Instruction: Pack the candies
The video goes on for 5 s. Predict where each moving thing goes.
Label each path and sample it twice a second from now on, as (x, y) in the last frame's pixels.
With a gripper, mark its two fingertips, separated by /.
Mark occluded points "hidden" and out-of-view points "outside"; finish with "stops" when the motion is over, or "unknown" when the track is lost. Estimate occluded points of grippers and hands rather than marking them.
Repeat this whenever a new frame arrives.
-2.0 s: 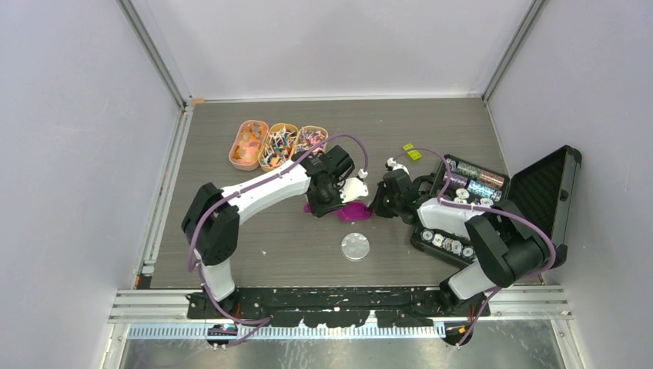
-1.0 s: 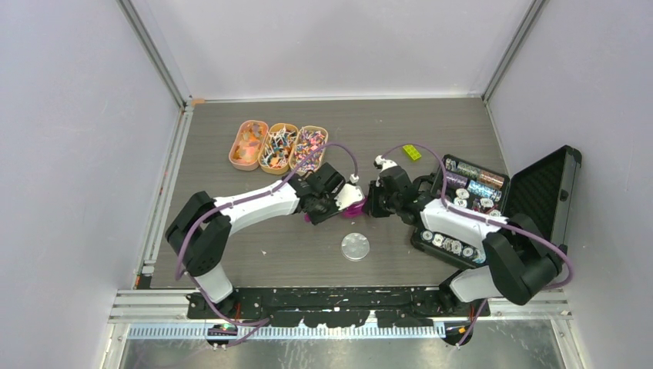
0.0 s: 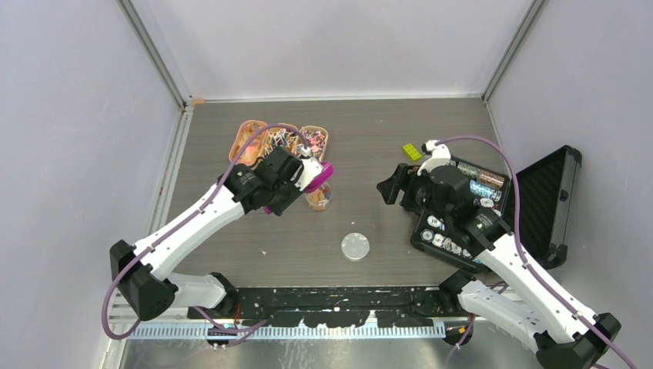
magenta plastic scoop: (306, 184) (292, 191) (295, 193) (298, 195) (302, 192) (309, 185) (315, 185) (299, 177) (286, 173) (295, 184) (295, 189)
robot's left gripper: (279, 199)/(284, 205) (263, 200)/(267, 207) (271, 197)/(275, 204) (274, 196)/(277, 202) (278, 194)/(281, 201) (279, 191)/(285, 197) (289, 205)/(294, 209) (268, 194)/(274, 199) (268, 191)/(274, 195) (275, 206)/(280, 210) (272, 205)/(278, 209)
robot's right gripper: (379, 185)/(401, 184) (379, 186)/(400, 185) (379, 185)/(400, 184) (380, 184)/(401, 182) (383, 183)/(404, 181) (371, 188)/(390, 179) (323, 211)/(334, 187) (308, 208)/(321, 183) (313, 201)/(326, 174) (291, 207)/(293, 183) (281, 195)/(282, 183)

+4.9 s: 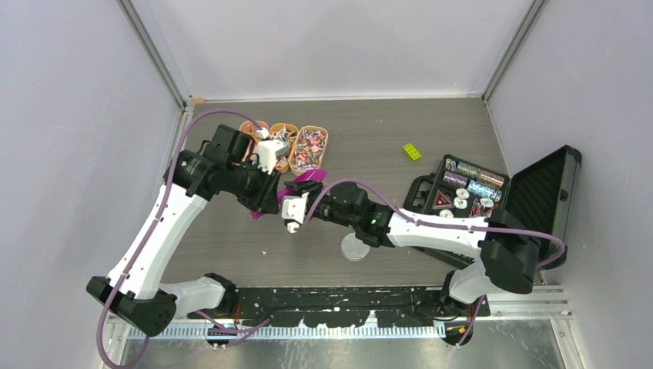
magenta plastic scoop: (296, 189) (292, 189) (292, 190) (288, 186) (271, 174) (252, 161) (260, 160) (267, 158) (270, 155) stops
robot's left gripper: (273, 206)/(279, 210) (269, 200)/(275, 204) (272, 199)/(279, 203) (272, 198)/(277, 202) (254, 174)/(260, 177) (243, 162)/(250, 165) (249, 156)/(255, 159) (257, 158)/(262, 161) (259, 160)/(264, 163) (261, 162)/(266, 164) (261, 167)/(266, 170)
robot's right gripper: (282, 195)/(284, 184) (275, 195)/(279, 184) (277, 195)/(280, 184) (276, 196)/(280, 184) (305, 208)/(318, 184) (334, 211)/(350, 189) (334, 216)/(350, 194) stops

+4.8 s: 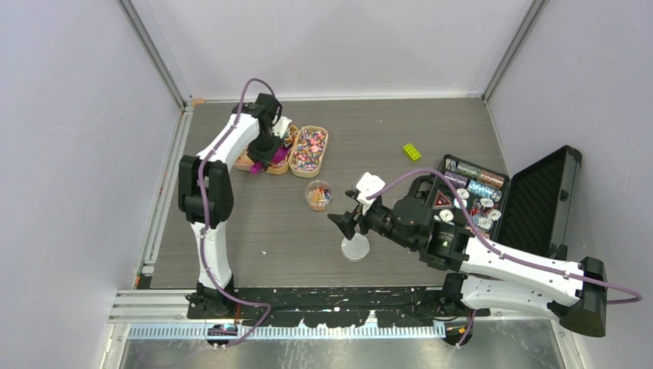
magenta plastic scoop: (273, 157) (274, 160) (275, 161) (274, 160) (272, 158) (269, 156) (274, 164) (282, 176) (290, 188) (291, 195) (290, 195)
robot's left gripper: (261, 166)/(266, 169) (259, 170)/(265, 173) (260, 173)/(265, 175) (260, 172)/(266, 174) (258, 169)/(263, 172) (251, 168)/(257, 171) (263, 177)/(269, 181) (269, 185)/(273, 190) (266, 194)/(269, 201) stops
robot's right gripper: (329, 214)/(345, 192) (331, 215)/(347, 193) (331, 215)/(347, 194) (333, 215)/(349, 194) (334, 216)/(350, 195) (341, 214)/(358, 194) (350, 213)/(367, 193) (364, 216)/(382, 197) (373, 215)/(393, 197) (379, 214)/(400, 196) (381, 213)/(402, 195)

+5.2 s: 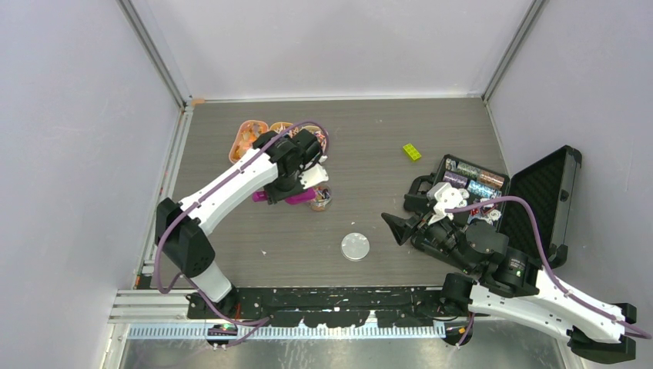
magenta plastic scoop: (290, 195) (297, 187) (288, 168) (272, 158) (262, 166) (264, 165) (267, 163) (269, 159) stops
robot's left gripper: (269, 195)/(271, 202) (272, 186)/(276, 192) (261, 176)/(266, 182) (251, 166)/(257, 171) (245, 174)/(250, 179) (247, 170)/(253, 174) (251, 168)/(256, 172) (254, 163)/(259, 167) (256, 163)/(261, 166) (257, 166)/(262, 169) (257, 168)/(262, 171)
robot's right gripper: (382, 213)/(402, 195) (381, 213)/(402, 196) (381, 213)/(401, 195) (379, 214)/(399, 196) (379, 214)/(400, 196) (379, 215)/(400, 197) (375, 216)/(395, 198) (370, 216)/(390, 198) (366, 215)/(386, 197) stops

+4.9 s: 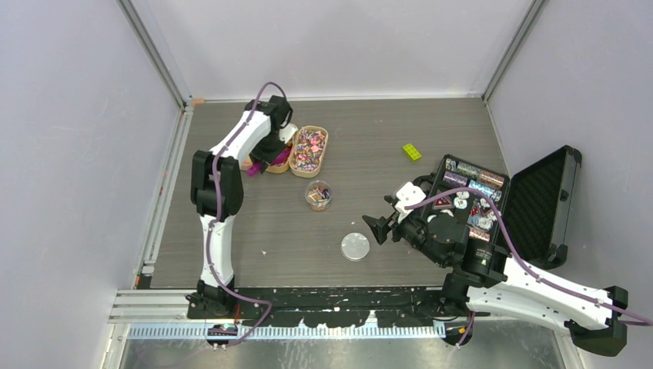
magenta plastic scoop: (272, 159) (272, 160) (273, 159) (272, 152) (274, 150) (285, 162) (291, 177) (290, 189) (291, 196) (295, 196) (284, 180)
robot's left gripper: (257, 167)/(262, 171) (258, 170)/(263, 173) (257, 170)/(263, 174) (254, 166)/(260, 169) (255, 166)/(261, 170) (262, 178)/(267, 183) (267, 192)/(271, 198) (264, 195)/(266, 201) (264, 195)/(266, 202) (262, 191)/(263, 198) (264, 185)/(266, 192)

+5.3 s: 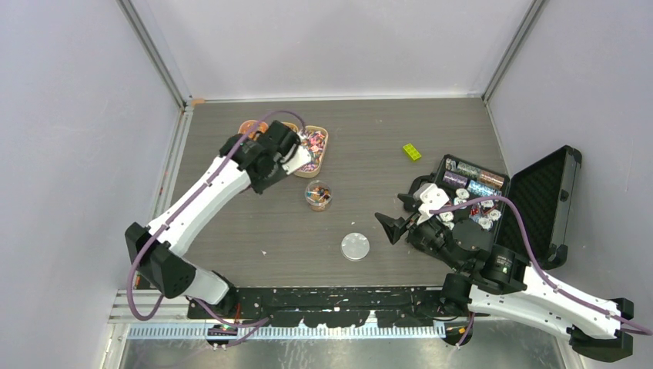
magenta plastic scoop: (276, 167) (268, 160) (264, 159) (265, 160) (269, 158) (272, 157) (273, 158) (273, 159) (273, 154) (273, 148) (273, 144)
robot's left gripper: (253, 178)/(257, 185) (244, 168)/(250, 173) (248, 168)/(253, 172) (248, 171)/(253, 174) (253, 165)/(258, 169) (255, 165)/(260, 168) (257, 167)/(262, 171) (258, 168)/(263, 171) (256, 173)/(262, 176) (255, 167)/(261, 170) (256, 164)/(262, 167)

